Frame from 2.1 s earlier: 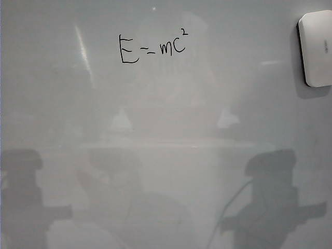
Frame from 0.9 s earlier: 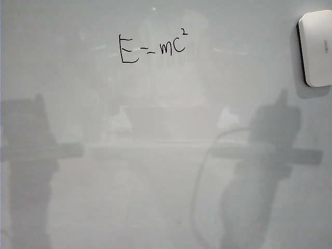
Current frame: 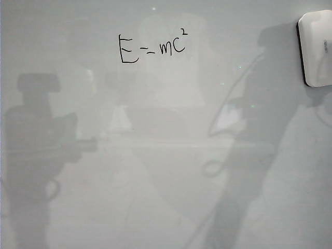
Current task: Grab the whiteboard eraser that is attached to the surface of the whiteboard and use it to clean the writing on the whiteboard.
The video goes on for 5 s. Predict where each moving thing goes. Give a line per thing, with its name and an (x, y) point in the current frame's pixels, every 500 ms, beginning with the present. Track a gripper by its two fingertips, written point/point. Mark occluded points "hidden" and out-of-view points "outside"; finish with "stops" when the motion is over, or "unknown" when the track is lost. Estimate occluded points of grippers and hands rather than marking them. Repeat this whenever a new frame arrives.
white whiteboard eraser: (321, 49) (321, 49) (321, 49) (321, 49) (321, 49) (322, 50) (293, 39) (210, 13) (162, 28) (152, 42) (148, 39)
robot's left gripper: outside (6, 2)/(7, 1) outside outside outside outside outside outside stops
robot's right gripper: outside (330, 17)/outside outside (317, 42)/outside (317, 44)/outside (316, 45)/outside (291, 42)/(318, 28) (213, 21)/outside (161, 39)/(165, 11) (156, 40)/(157, 12) (148, 72)/(147, 44)

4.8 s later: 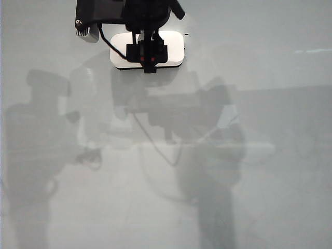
white whiteboard eraser: (147, 50) (149, 28) (140, 48) (144, 22) (133, 46) (154, 54) (182, 24) (205, 12) (211, 29) (192, 38) (172, 66)
robot's right gripper: (148, 63)/(148, 36) (150, 26)/outside (144, 60)/(141, 31) (154, 54)/(149, 26) (139, 53)/(139, 26) (151, 82)/(152, 56) (185, 40)/(188, 12) outside (209, 41)/(208, 9) (196, 42)/(195, 12) (178, 80)/(175, 53)

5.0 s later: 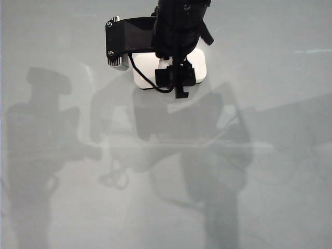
white whiteboard eraser: (170, 68) (178, 33) (303, 3) (325, 29) (321, 45) (317, 49) (317, 50) stops
robot's right gripper: (176, 84)/(174, 57) (157, 59)/(160, 29) outside (324, 23)/outside (318, 41)/outside (308, 47)/outside (304, 48)/outside (304, 50)/outside outside outside outside

